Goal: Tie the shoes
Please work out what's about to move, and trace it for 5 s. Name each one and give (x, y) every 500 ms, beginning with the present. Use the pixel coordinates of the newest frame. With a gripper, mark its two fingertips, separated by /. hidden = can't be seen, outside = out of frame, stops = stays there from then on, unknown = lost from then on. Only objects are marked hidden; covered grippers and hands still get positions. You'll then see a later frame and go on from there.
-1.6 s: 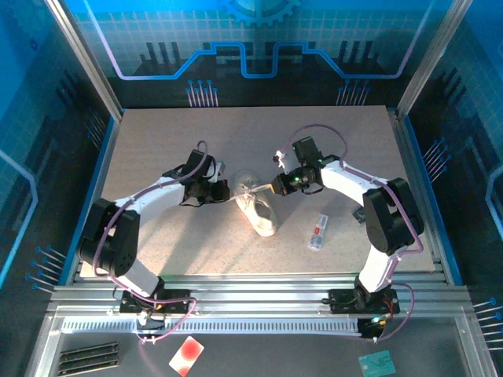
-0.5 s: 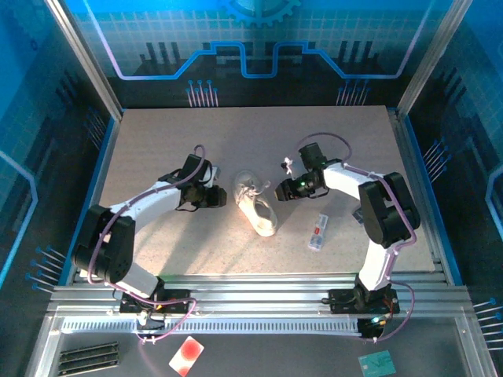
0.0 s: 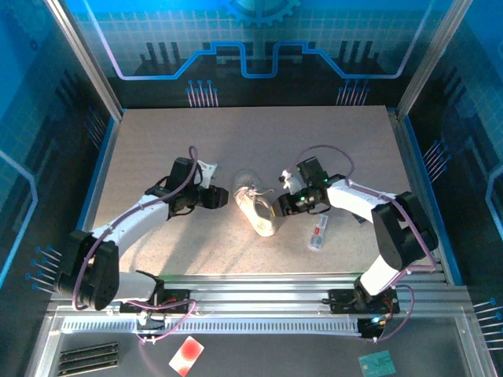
white sneaker: (255, 203) (253, 205) (251, 207) (251, 207) (251, 207) (251, 207) (251, 207) (251, 207) (249, 210) stops
white shoelace: (251, 193) (250, 195) (250, 197) (250, 198) (250, 198) (251, 197) (251, 197) (251, 198) (247, 201) stops
robot's left gripper: (219, 195)/(228, 197) (227, 197)/(235, 201) (232, 190)/(238, 196) (233, 191)/(238, 198) (235, 189)/(239, 199) (240, 181)/(243, 191) (225, 190)/(229, 202) (226, 173)/(234, 179) (212, 203)/(221, 203) (210, 206)/(219, 205) (229, 201)/(237, 205)
robot's right gripper: (273, 212)/(281, 210) (270, 203)/(280, 200) (248, 181)/(260, 180) (261, 193)/(274, 189) (265, 189)/(278, 187) (245, 177)/(253, 177) (226, 180)/(234, 180) (254, 173)/(264, 173) (229, 197)/(239, 195) (227, 196)/(237, 193) (251, 184)/(262, 182)

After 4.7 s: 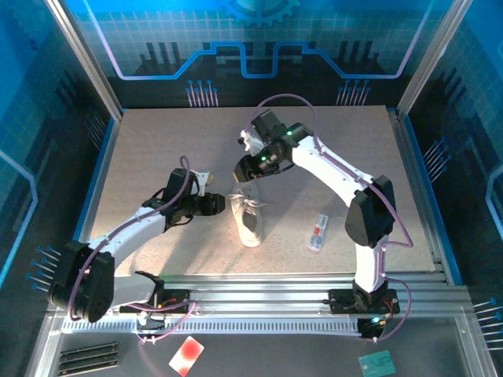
robot's left gripper: (215, 202)/(224, 203) (234, 203)/(242, 207) (235, 207)/(237, 208) (233, 213)/(233, 213) (234, 216)/(234, 216) (229, 219)/(236, 222) (215, 190)/(225, 203) (226, 192)/(231, 207) (229, 187)/(233, 202) (231, 201)/(231, 202) (226, 208)/(226, 208)
robot's right gripper: (238, 180)/(249, 177) (250, 189)/(261, 186) (268, 200)/(280, 198) (270, 200)/(280, 200) (261, 201)/(269, 202) (257, 202)/(265, 203) (259, 201)/(261, 201) (265, 197)/(265, 197) (267, 195)/(267, 195) (269, 195)/(269, 195) (273, 204)/(273, 204)

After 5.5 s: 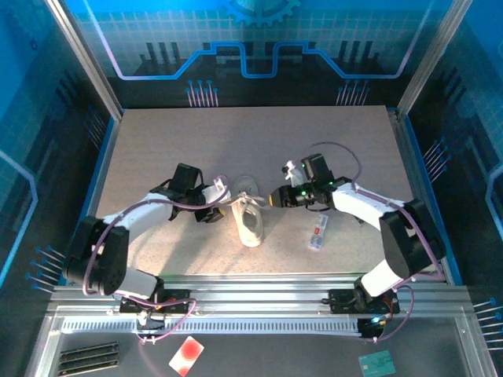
robot's left gripper: (218, 199)/(222, 212) (230, 178)/(237, 193) (242, 191)/(242, 191) (234, 200)/(234, 200) (237, 210)/(237, 210) (239, 213)/(239, 213) (239, 213)/(239, 213) (239, 213)/(239, 213) (236, 212)/(236, 212) stops
robot's right gripper: (271, 200)/(277, 200) (257, 181)/(265, 181) (252, 195)/(256, 196) (267, 187)/(270, 187) (260, 185)/(270, 186) (246, 187)/(257, 188) (242, 193)/(253, 193) (245, 196)/(249, 196) (252, 187)/(252, 187) (260, 185)/(260, 185) (257, 191)/(269, 189)

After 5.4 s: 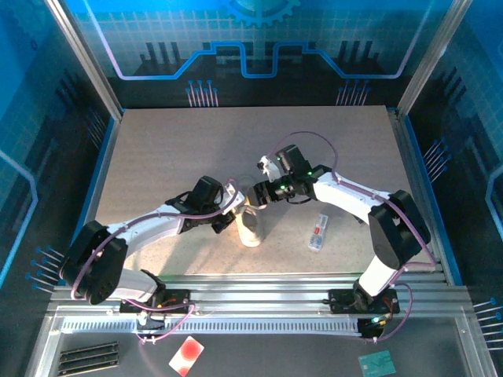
robot's left gripper: (233, 216)/(233, 216) (232, 216)/(232, 216) (230, 216)/(230, 216) (224, 220)/(224, 220) (213, 205)/(221, 217) (221, 184)/(226, 198) (235, 186)/(236, 199) (226, 202)/(226, 202) (224, 207)/(224, 207) (212, 189)/(217, 206) (168, 166)/(194, 181)
robot's right gripper: (248, 199)/(260, 196) (251, 206)/(261, 202) (262, 204)/(263, 204) (266, 205)/(267, 204) (266, 205)/(267, 204) (265, 201)/(266, 201) (265, 201)/(266, 201) (268, 203)/(268, 203) (269, 204)/(269, 204) (276, 186)/(289, 179) (317, 170)/(345, 163)

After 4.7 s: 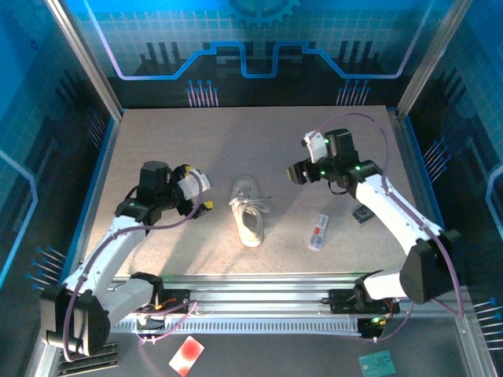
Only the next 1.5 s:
robot's left gripper: (196, 174)/(210, 201) (161, 180)/(188, 185) (166, 180)/(191, 182) (167, 175)/(192, 176)
robot's right gripper: (292, 170)/(312, 160) (325, 183)/(352, 178) (326, 181)/(353, 178) (326, 178)/(353, 175)

